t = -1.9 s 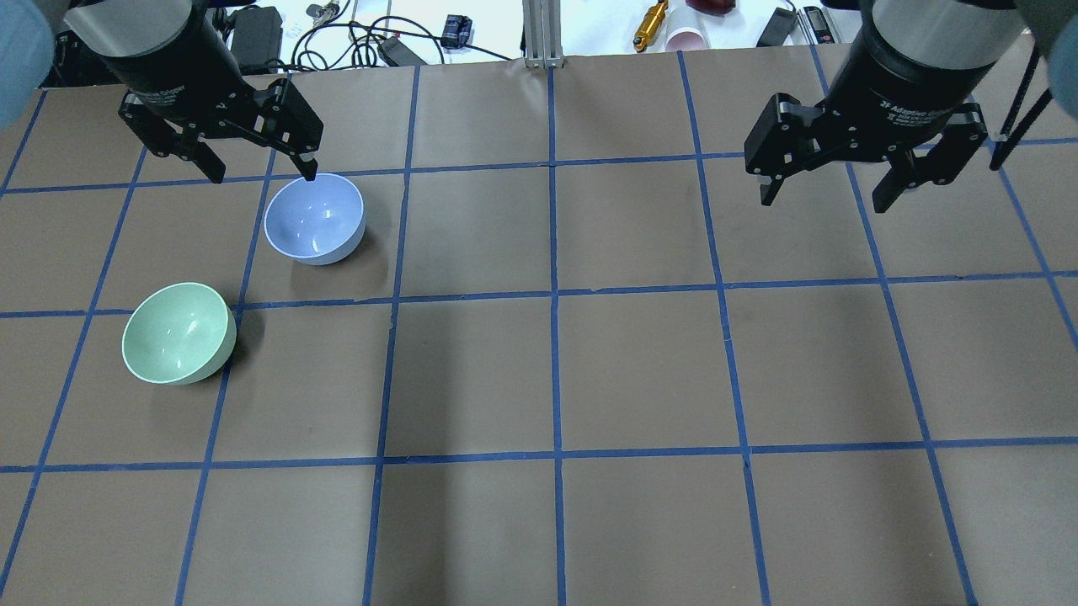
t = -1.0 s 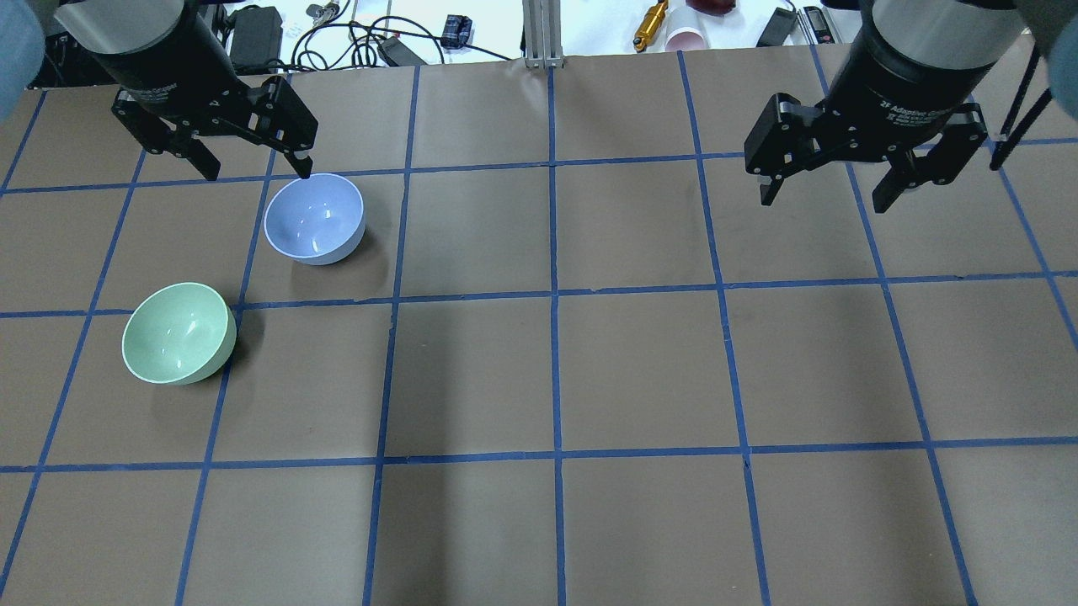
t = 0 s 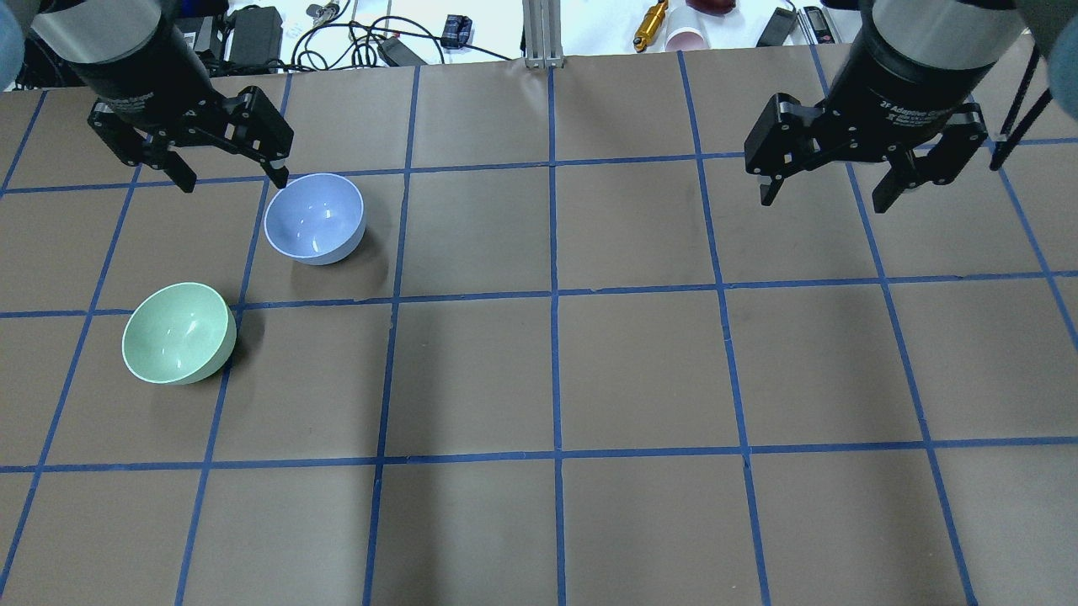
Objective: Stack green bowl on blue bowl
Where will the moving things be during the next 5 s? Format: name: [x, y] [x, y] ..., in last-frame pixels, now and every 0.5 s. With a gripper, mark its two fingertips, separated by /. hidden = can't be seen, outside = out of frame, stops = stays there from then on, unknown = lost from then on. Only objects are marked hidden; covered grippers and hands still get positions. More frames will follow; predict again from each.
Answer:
robot's left gripper: [198, 185]/[283, 181] [134, 225]/[213, 220] [102, 272]/[170, 270] [105, 306]/[165, 309] [107, 315]/[161, 320] [116, 322]/[167, 326] [123, 341]/[173, 340] [129, 354]/[179, 349] [137, 359]/[183, 354] [159, 358]/[168, 358] [159, 357]/[167, 356]

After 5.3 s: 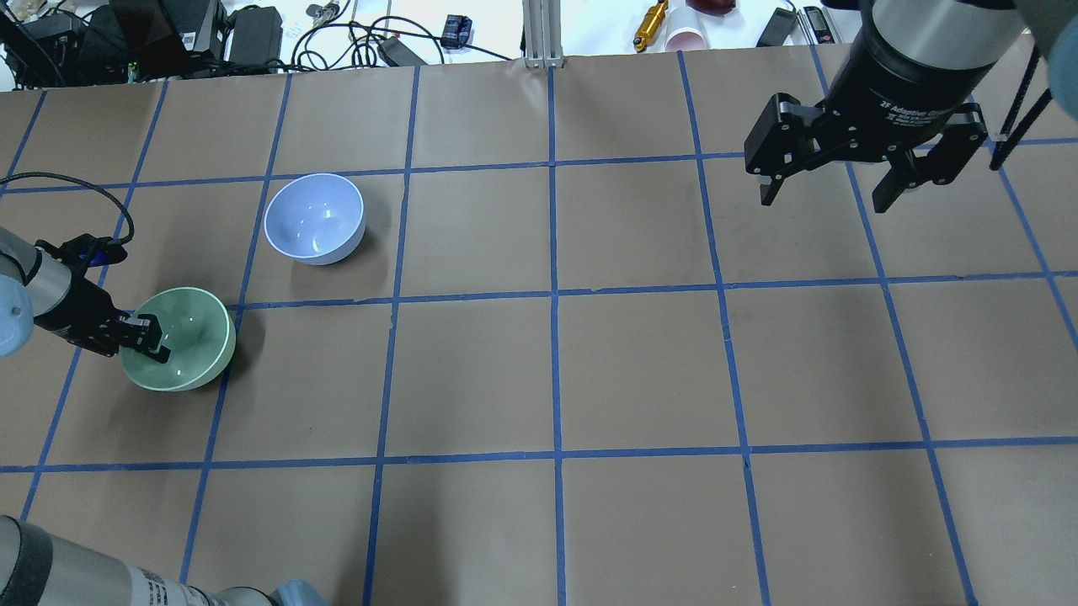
green bowl: [177, 338] [174, 318] [173, 297] [200, 251] [249, 213] [289, 187] [292, 181] [297, 186] [302, 197] [308, 207] [308, 209]
robot's left gripper: [159, 357]/[167, 356] [155, 347]/[159, 347] [147, 318]/[151, 317] [178, 268]/[183, 266] [233, 226]/[237, 224] [260, 214]/[264, 213] [261, 204]/[266, 202] [266, 210]/[271, 209] [266, 215]/[273, 212] [245, 212]/[282, 200] [242, 181]/[291, 166]

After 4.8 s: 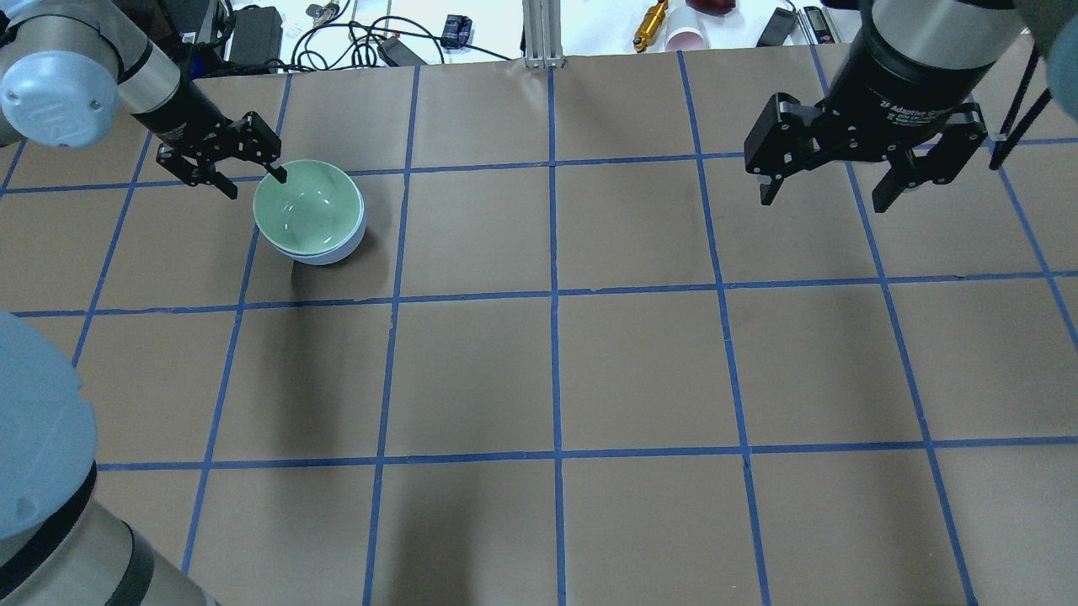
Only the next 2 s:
robot's left gripper: [239, 195]/[283, 181] [255, 154]/[315, 143] [242, 158]/[321, 157] [224, 188]/[308, 188] [210, 167]/[296, 169]

